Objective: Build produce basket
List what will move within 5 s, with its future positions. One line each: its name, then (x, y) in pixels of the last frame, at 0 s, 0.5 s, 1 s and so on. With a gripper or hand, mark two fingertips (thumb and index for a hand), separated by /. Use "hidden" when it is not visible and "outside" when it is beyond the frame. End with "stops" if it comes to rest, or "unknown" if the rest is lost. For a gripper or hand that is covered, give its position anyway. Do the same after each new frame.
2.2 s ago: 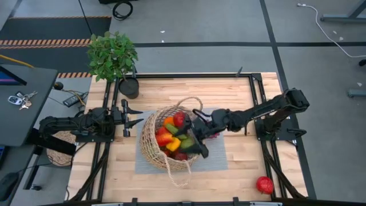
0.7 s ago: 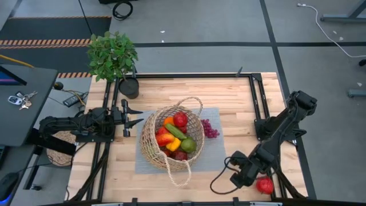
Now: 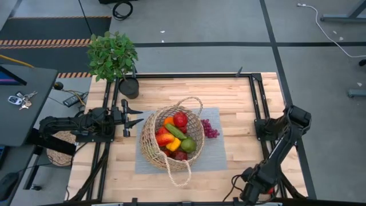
red pomegranate: (264, 185) (264, 185) hidden hidden hidden hidden (242, 160) (223, 152) (209, 138) (191, 137) (181, 142)
robot's right gripper: (259, 199)/(270, 190) (259, 190)/(270, 180) (252, 176)/(261, 165) (259, 182)/(265, 170) (262, 181)/(265, 167) (262, 180)/(264, 168) (251, 169)/(255, 158) (221, 158)/(226, 146) (209, 145)/(216, 134) (191, 143)/(194, 131) (178, 150)/(178, 137)

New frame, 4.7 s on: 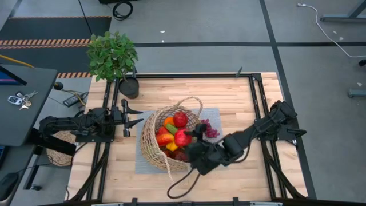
red pomegranate: (183, 138) (180, 144) (178, 148) (179, 145) (187, 151) stops
robot's right gripper: (184, 145)/(185, 133) (179, 151)/(177, 138) (181, 153)/(176, 141) (180, 148)/(176, 134) (192, 140)/(188, 124) (206, 130)/(205, 115) (207, 132)/(209, 119) (206, 131)/(209, 119) stops

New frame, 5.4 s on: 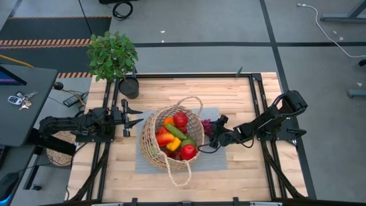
bunch of purple grapes: (209, 128) (209, 129) (210, 115) (213, 108) (215, 106) (220, 108) (205, 118) (190, 128) (181, 133) stops
robot's right gripper: (205, 132)/(209, 122) (206, 131)/(208, 124) (207, 117)/(211, 111) (209, 111)/(213, 104) (212, 109)/(215, 101) (219, 112)/(220, 103) (218, 115)/(218, 105) (189, 124)/(191, 114) (178, 131)/(180, 122) (186, 123)/(188, 113) (206, 112)/(207, 103)

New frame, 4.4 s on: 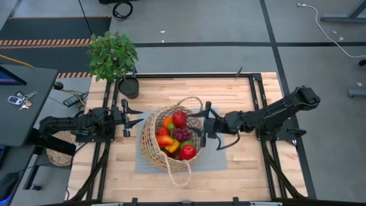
robot's right gripper: (183, 126)/(184, 116) (201, 115)/(203, 106) (220, 106)/(222, 98) (226, 117)/(226, 111) (228, 125)/(227, 121) stops

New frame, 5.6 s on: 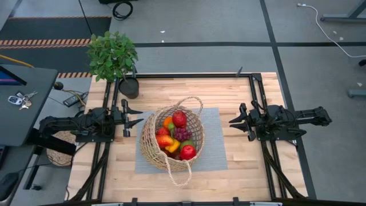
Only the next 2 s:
human hand: outside outside (0, 189)/(13, 181) (0, 183)/(12, 180) (1, 178)/(10, 178)

